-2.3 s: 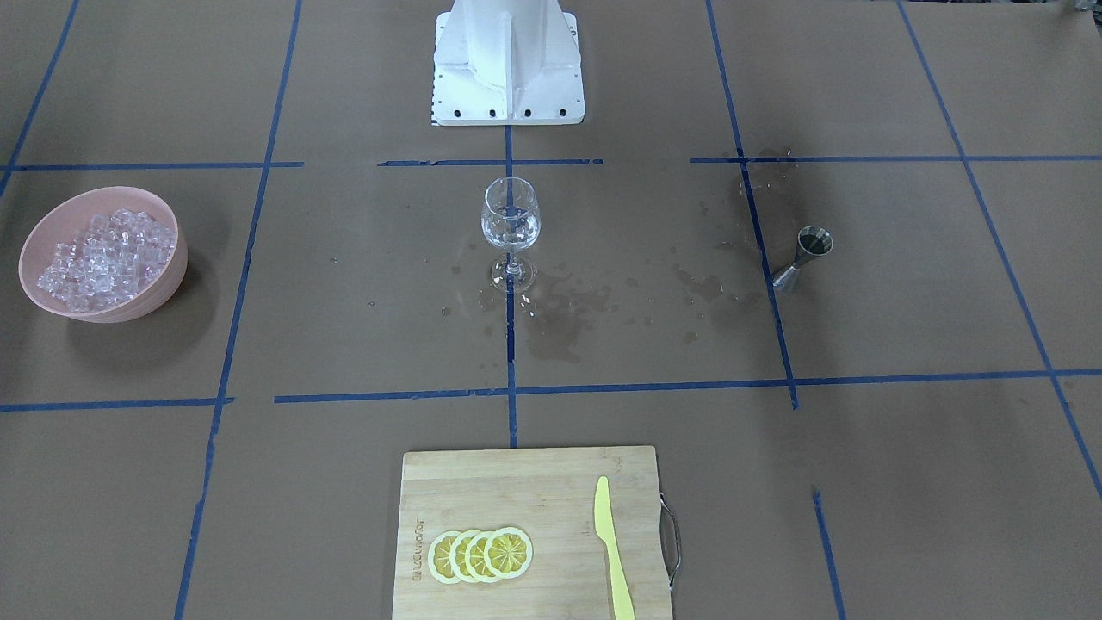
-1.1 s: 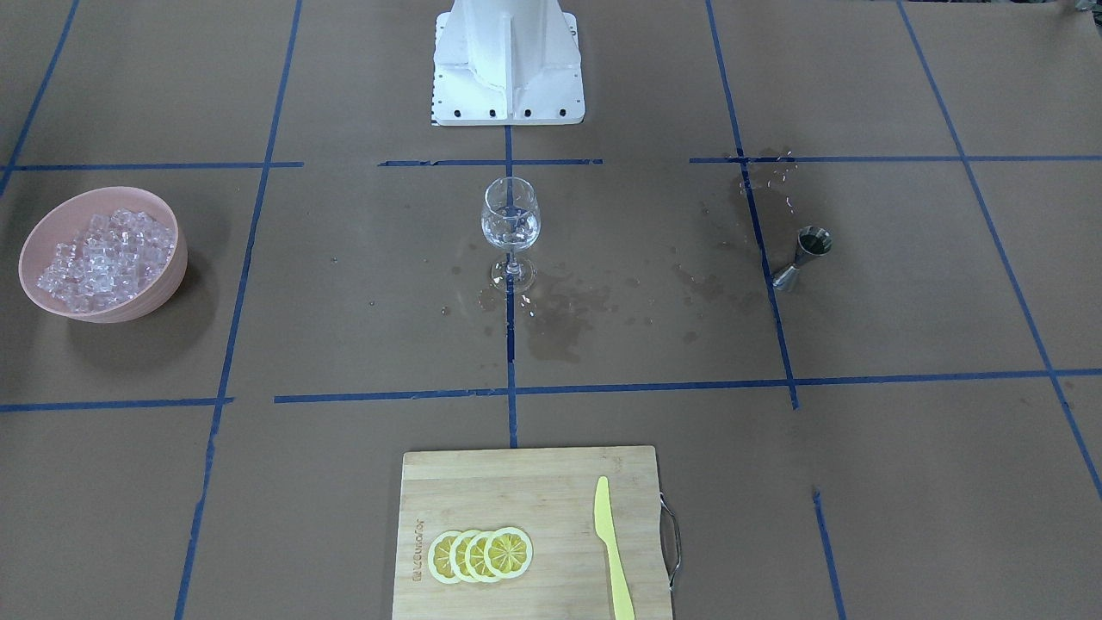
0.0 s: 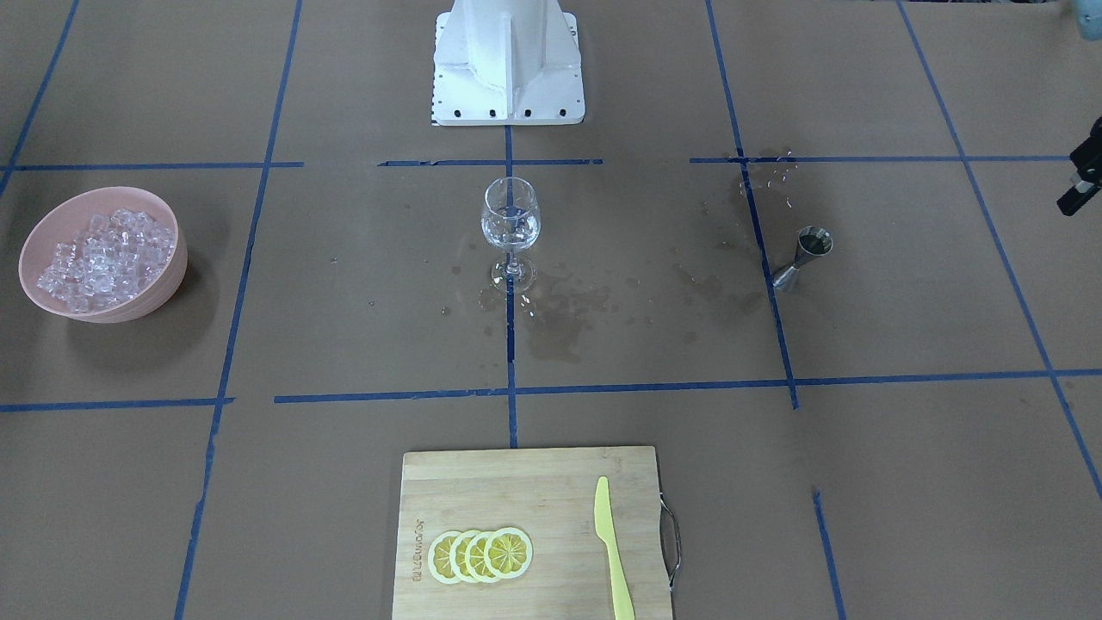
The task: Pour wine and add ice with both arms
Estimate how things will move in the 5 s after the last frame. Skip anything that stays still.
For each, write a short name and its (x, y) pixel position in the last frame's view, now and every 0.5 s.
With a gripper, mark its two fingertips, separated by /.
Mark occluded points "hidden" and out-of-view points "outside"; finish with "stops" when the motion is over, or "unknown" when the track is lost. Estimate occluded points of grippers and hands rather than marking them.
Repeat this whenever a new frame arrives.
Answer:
robot's left gripper: outside/(1069, 213) (1025, 202)/(958, 186) (935, 182)/(877, 170) (853, 172)/(800, 166) (838, 171)/(785, 171) (831, 186)/(777, 192) (815, 214)/(762, 221) (813, 226)/(760, 234) (810, 238)/(758, 246) (827, 252)/(776, 262) (815, 263)/(767, 273)

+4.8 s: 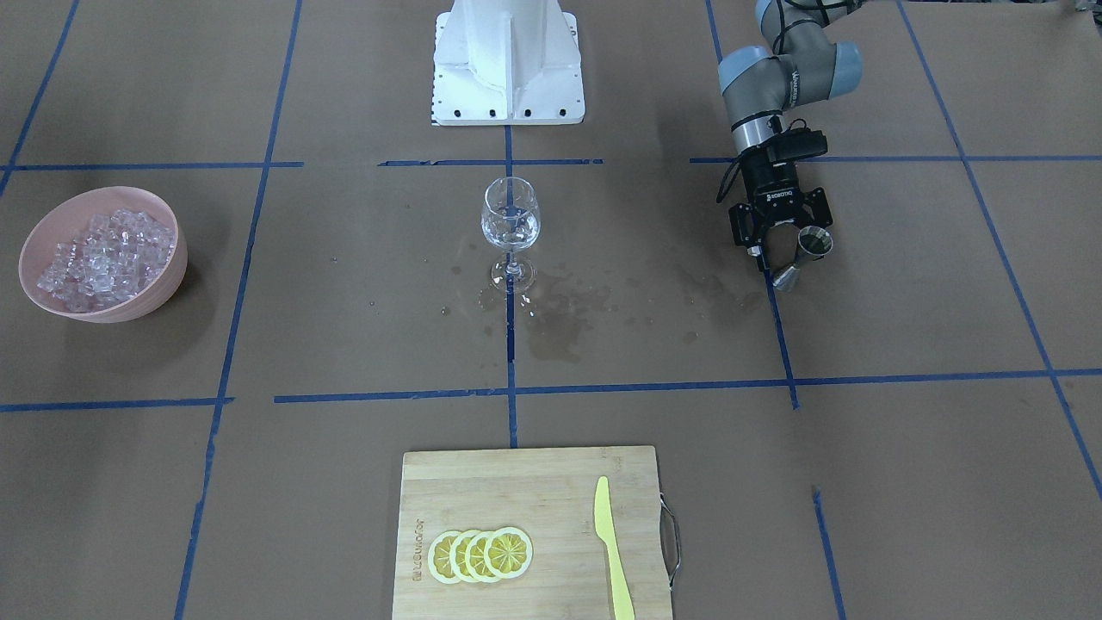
steel jigger: (804, 255) (804, 255) (804, 255) (804, 255) (808, 250) (811, 245) (813, 241) (814, 238) (812, 236) (774, 231) (736, 227)
robot's left gripper: (818, 260)/(768, 270) (816, 266)/(770, 276) (817, 271)/(781, 280) (818, 274)/(791, 281) (811, 275)/(798, 278) (815, 271)/(802, 274) (820, 265)/(806, 265) (829, 262)/(814, 262) (817, 266)/(800, 266) (760, 261)/(743, 260) (724, 260)/(707, 260)

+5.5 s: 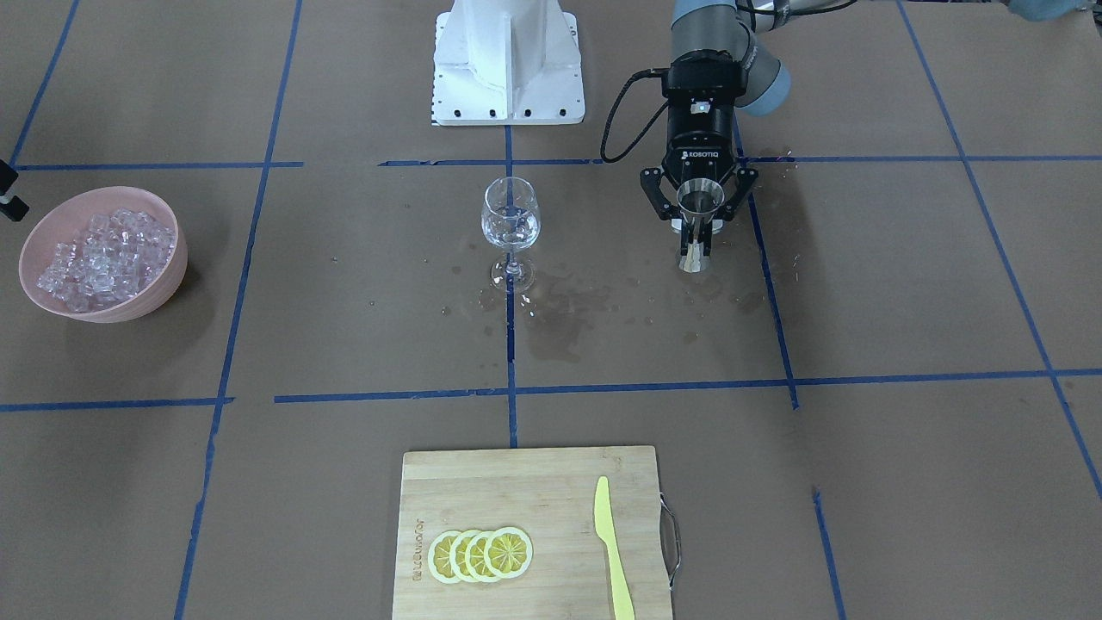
steel jigger: (697, 222) (657, 205) (616, 188) (589, 177) (579, 172) stops
robot's left gripper: (706, 254)/(688, 253) (675, 236)/(658, 235) (621, 216)/(604, 214) (596, 206)/(579, 205) (582, 194)/(566, 192) (581, 198)/(567, 198) (580, 198)/(567, 199) (583, 197)/(572, 200) stops
robot's right gripper: (20, 218)/outside (48, 220)/outside stops

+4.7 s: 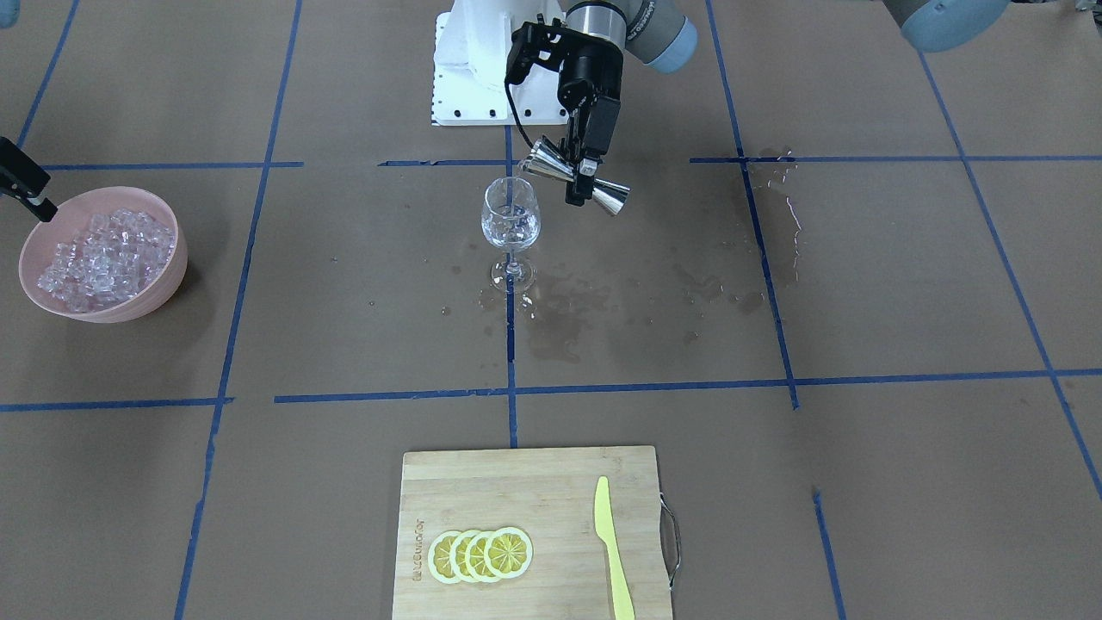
steel jigger: (575, 177) (575, 174) (575, 170) (574, 166) (574, 162) (580, 161) (586, 160) (619, 177) (649, 189) (674, 195) (698, 202)
robot's left gripper: (583, 198)/(577, 204) (582, 192)/(578, 200) (579, 186)/(578, 194) (580, 184)/(579, 193) (582, 180)/(578, 189) (587, 180)/(575, 187) (593, 185)/(578, 188) (622, 202)/(604, 203) (664, 232)/(646, 232) (682, 231)/(664, 228) (693, 234)/(675, 230)

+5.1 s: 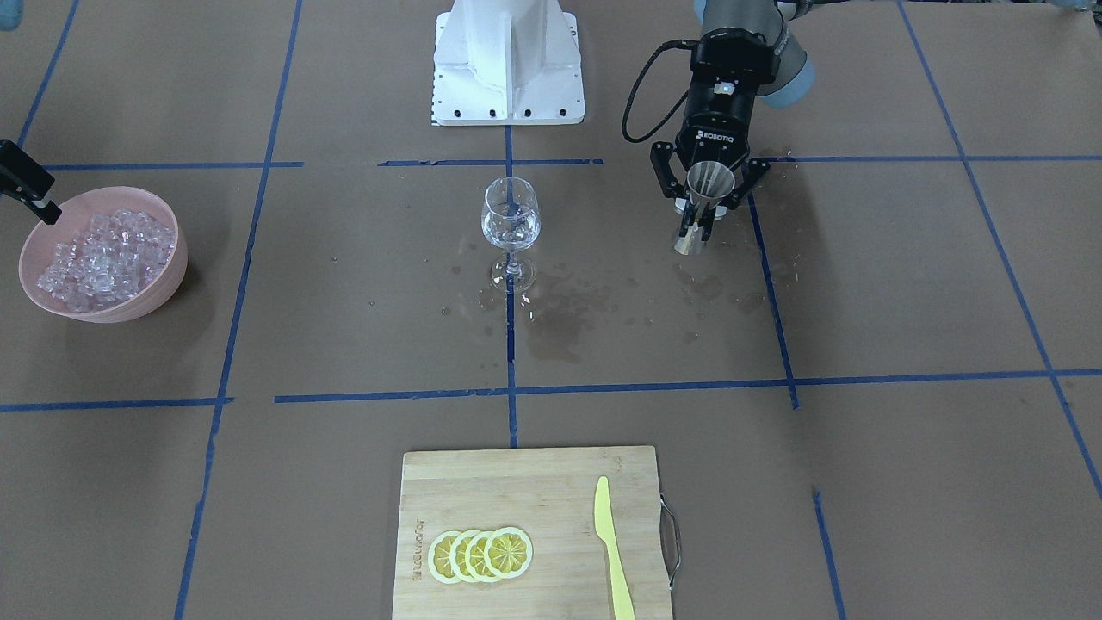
steel jigger: (703, 203) (757, 210) (810, 217) (830, 220) (837, 221) (848, 222) (864, 222) (871, 222) (876, 222) stops
robot's left gripper: (702, 238)/(684, 234) (768, 254)/(750, 252) (820, 255)/(801, 254) (837, 258)/(817, 256) (840, 258)/(820, 257) (852, 259)/(832, 257) (865, 258)/(845, 257) (877, 257)/(858, 255) stops
robot's right gripper: (54, 221)/outside (68, 222)/outside (95, 233)/(23, 233) (110, 250)/(41, 253) (120, 254)/(53, 257) (132, 255)/(69, 258) (130, 256)/(77, 259) (126, 257)/(81, 259) (123, 258)/(86, 259) (115, 258)/(101, 259) (115, 246)/(100, 248)

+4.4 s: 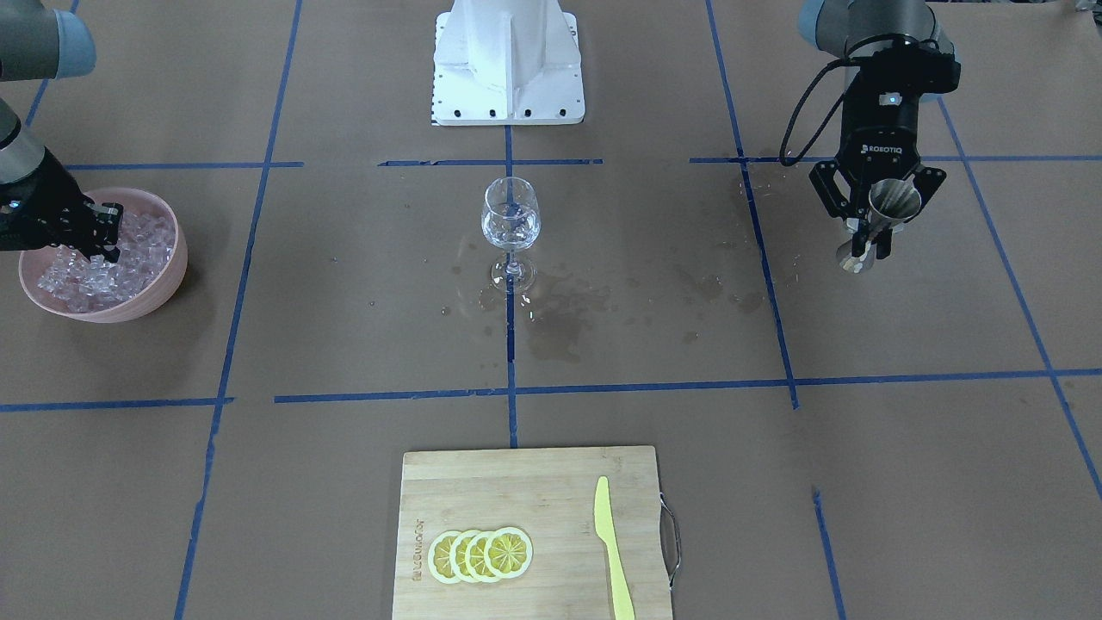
steel jigger: (880, 222) (882, 225) (889, 233) (907, 253) (888, 253) (864, 250) (845, 240) (827, 231) (809, 222) (802, 224) (796, 228)
clear ice cube: (98, 262) (94, 251) (91, 240) (90, 230) (108, 227) (126, 225) (136, 224) (147, 222) (157, 220) (163, 220) (169, 220)
robot's left gripper: (881, 257)/(861, 256) (881, 258)/(862, 257) (887, 266)/(868, 265) (910, 285)/(892, 285) (902, 290)/(886, 290) (863, 278)/(848, 278) (835, 256)/(820, 256) (822, 247)/(809, 247) (812, 247)/(798, 247) (804, 247)/(789, 247) (805, 248)/(785, 248)
robot's right gripper: (115, 259)/(100, 259) (116, 249)/(102, 251) (105, 237)/(90, 239) (107, 228)/(92, 230) (130, 226)/(116, 229) (146, 226)/(132, 229) (153, 225)/(139, 228) (171, 223)/(158, 226) (181, 221)/(168, 224) (190, 220)/(176, 223) (193, 219)/(179, 223)

